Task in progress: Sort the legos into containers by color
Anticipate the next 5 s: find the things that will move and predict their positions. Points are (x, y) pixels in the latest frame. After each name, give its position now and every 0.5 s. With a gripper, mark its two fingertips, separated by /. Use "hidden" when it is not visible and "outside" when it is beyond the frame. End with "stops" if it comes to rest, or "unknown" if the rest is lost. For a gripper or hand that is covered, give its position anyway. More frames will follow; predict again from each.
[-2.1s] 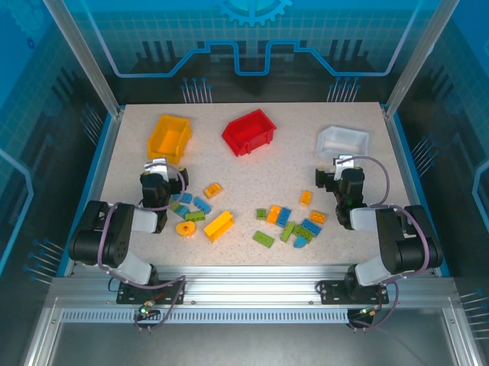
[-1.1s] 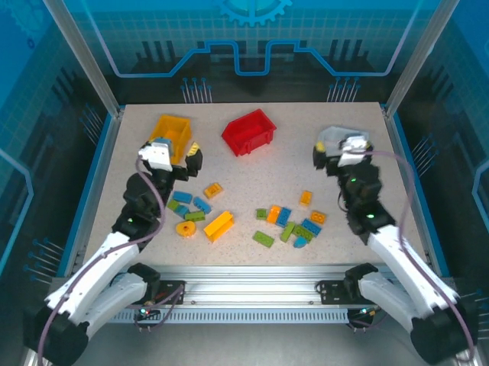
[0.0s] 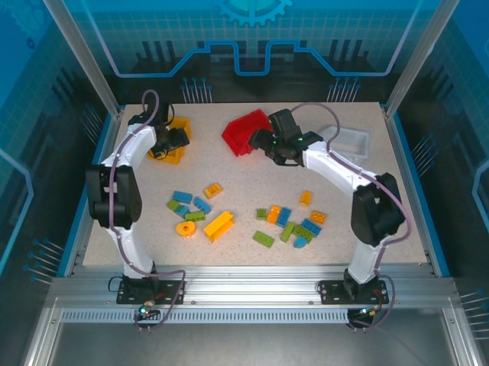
yellow plastic bin: (169, 139) (169, 139) (169, 139) (172, 141) (205, 147) (220, 151) (220, 152) (218, 151) stops
red plastic bin: (249, 133) (249, 136) (249, 139) (254, 145) (270, 149) (267, 152) (263, 151) (254, 148) (253, 150) (257, 151) (260, 152)
robot's left gripper: (164, 151)/(183, 144) (169, 146)/(187, 140) (173, 145)/(185, 141) (181, 144)/(184, 144) (220, 151)/(223, 151) (231, 156)/(237, 154) (228, 152)/(240, 148) (221, 154)/(232, 149) (219, 153)/(230, 148) (221, 151)/(233, 146) (221, 160)/(233, 154)
robot's right gripper: (254, 142)/(270, 153) (250, 133)/(262, 143) (256, 138)/(262, 143) (266, 145)/(269, 147) (282, 148)/(285, 149) (278, 151)/(280, 151) (273, 148)/(275, 149) (263, 147)/(265, 148) (262, 149)/(265, 149) (269, 152)/(271, 153) (274, 158)/(277, 158)

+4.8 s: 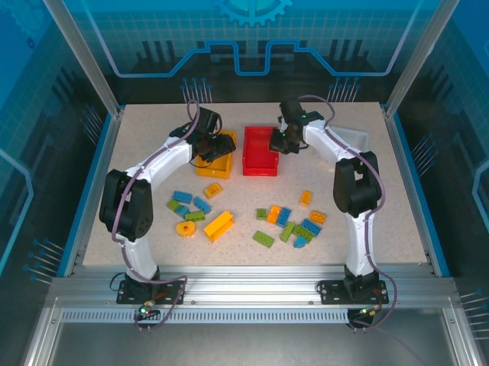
white plastic bin: (343, 144) (343, 144) (343, 144) (343, 144) (343, 144) (343, 144) (328, 145) (305, 154) (299, 156) stops
robot's left gripper: (219, 154)/(231, 149) (225, 161)/(237, 155) (228, 157)/(240, 151) (232, 154)/(243, 147) (230, 148)/(245, 142) (257, 185)/(274, 190) (252, 183)/(269, 187) (247, 186)/(265, 189) (246, 187)/(264, 191) (226, 193)/(244, 195) (193, 216)/(210, 216)
robot's right gripper: (272, 150)/(274, 150) (273, 158)/(275, 159) (267, 151)/(271, 153) (288, 148)/(298, 154) (342, 147)/(348, 161) (344, 150)/(347, 161) (345, 153)/(346, 154) (313, 154)/(314, 154) (307, 153)/(315, 155) (302, 151)/(314, 154) (235, 224)/(244, 227)

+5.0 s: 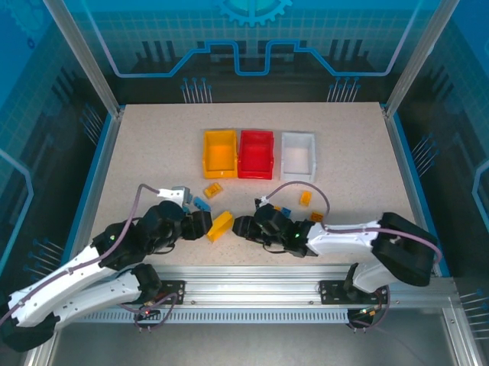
large orange lego frame: (219, 226) (218, 226) (217, 225) (229, 207) (272, 164) (297, 149) (300, 160) stops
robot's left gripper: (192, 216)/(210, 216) (188, 219)/(205, 219) (187, 220)/(205, 220) (190, 219)/(207, 219) (236, 188)/(253, 190) (262, 173)/(280, 175) (263, 175)/(281, 176) (255, 177)/(272, 179) (203, 194)/(220, 187) (193, 203)/(207, 193) (196, 204)/(207, 196)
robot's right gripper: (234, 224)/(243, 227) (216, 220)/(222, 224) (211, 220)/(217, 224) (215, 216)/(216, 216) (281, 141)/(282, 141) (290, 153)/(291, 154) (291, 160)/(293, 160) (290, 149)/(298, 150) (256, 167)/(273, 161) (230, 218)/(245, 205) (230, 215)/(245, 204)

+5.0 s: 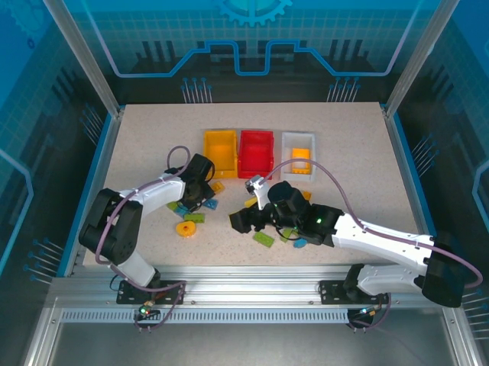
narrow blue lego brick: (208, 203) (206, 205) (208, 197) (216, 171) (223, 156) (222, 160) hidden hidden (222, 160) stops
rounded blue lego piece: (300, 242) (300, 242) (300, 242) (300, 242) (300, 242) (300, 242) (301, 243) (302, 247) (304, 250) stops
robot's left gripper: (196, 204)/(207, 196) (195, 208)/(208, 198) (201, 205)/(206, 201) (215, 159)/(222, 157) (218, 152)/(228, 151) (215, 155)/(228, 153) (232, 176)/(249, 178) (231, 211)/(246, 215) (230, 213)/(245, 216) (219, 209)/(235, 210) (212, 199)/(229, 199)
robot's right gripper: (230, 215)/(245, 204) (230, 215)/(245, 205) (233, 215)/(248, 206) (248, 190)/(264, 184) (250, 182)/(267, 179) (268, 188)/(286, 189) (283, 225)/(296, 229) (278, 231)/(291, 237) (281, 233)/(288, 236) (273, 208)/(279, 209) (256, 160)/(261, 161)

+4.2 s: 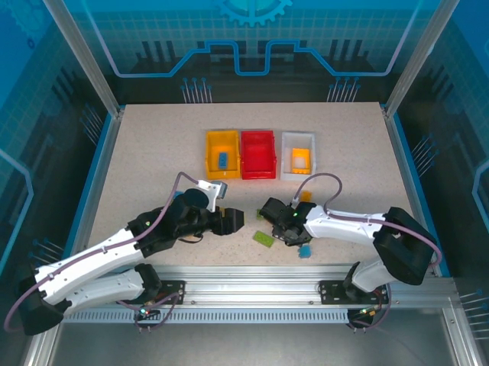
robot's left gripper: (229, 212)/(244, 216) (214, 201)/(230, 201) (211, 200)/(228, 199) (207, 203)/(225, 202) (184, 210)/(204, 206) (171, 216)/(192, 209) (176, 204)/(190, 192) (180, 203)/(190, 190) (186, 199)/(191, 192) (199, 172)/(205, 167) (226, 153)/(233, 150)
robot's right gripper: (283, 231)/(288, 234) (262, 180)/(268, 181) (254, 163)/(261, 164) (254, 153)/(266, 154) (247, 176)/(263, 172) (239, 222)/(254, 213) (227, 225)/(243, 216) (227, 224)/(242, 215) (227, 223)/(243, 215) (242, 196)/(260, 190) (249, 170)/(267, 170)

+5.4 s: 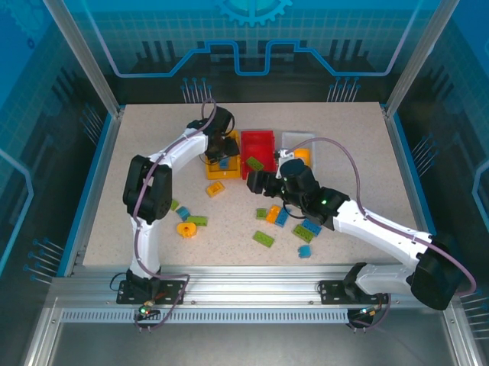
small orange lego brick: hidden hidden hidden (306, 198) hidden (300, 155) (301, 158) (302, 159) (302, 159) (302, 159) hidden
robot's left gripper: (220, 158)/(233, 154) (220, 155)/(237, 150) (248, 200)/(267, 204) (248, 200)/(266, 204) (244, 189)/(263, 191) (247, 186)/(266, 189) (244, 188)/(263, 190) (178, 198)/(196, 188) (163, 213)/(178, 198) (169, 207)/(175, 201) (221, 165)/(229, 162)
robot's right gripper: (251, 175)/(269, 175) (287, 191)/(308, 196) (301, 198)/(320, 202) (301, 195)/(309, 197) (297, 161)/(304, 163) (296, 149)/(303, 150) (293, 148)/(305, 150) (250, 166)/(266, 162) (210, 223)/(223, 208) (209, 220)/(222, 207) (255, 181)/(273, 178)

